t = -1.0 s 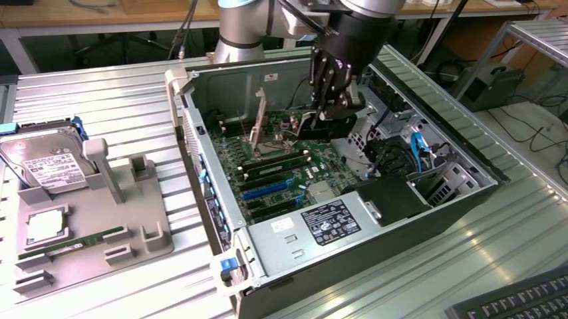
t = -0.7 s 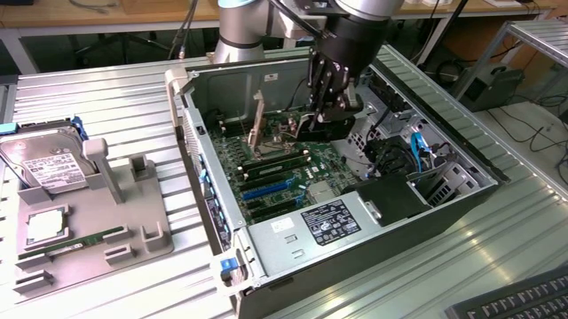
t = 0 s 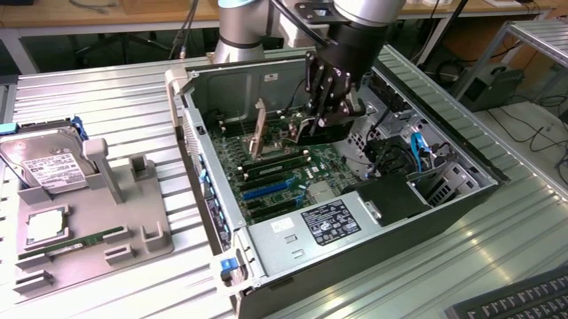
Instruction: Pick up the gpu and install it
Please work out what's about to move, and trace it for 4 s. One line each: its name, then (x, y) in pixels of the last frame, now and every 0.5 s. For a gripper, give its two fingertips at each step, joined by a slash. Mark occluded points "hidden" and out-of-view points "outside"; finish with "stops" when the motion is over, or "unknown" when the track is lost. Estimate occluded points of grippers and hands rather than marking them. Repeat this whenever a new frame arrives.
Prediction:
graphics card with metal bracket: (300, 134) (296, 139) (292, 143) (288, 146) (283, 149) (279, 152) (278, 155) (277, 158) (276, 159)
gripper: (313, 124)/(317, 132) (311, 128)/(315, 136) (305, 132)/(309, 140) (298, 137)/(302, 145) (293, 140)/(298, 149) (290, 144)/(294, 152) (289, 147)/(293, 155) (287, 150)/(291, 158) (286, 153)/(290, 161)

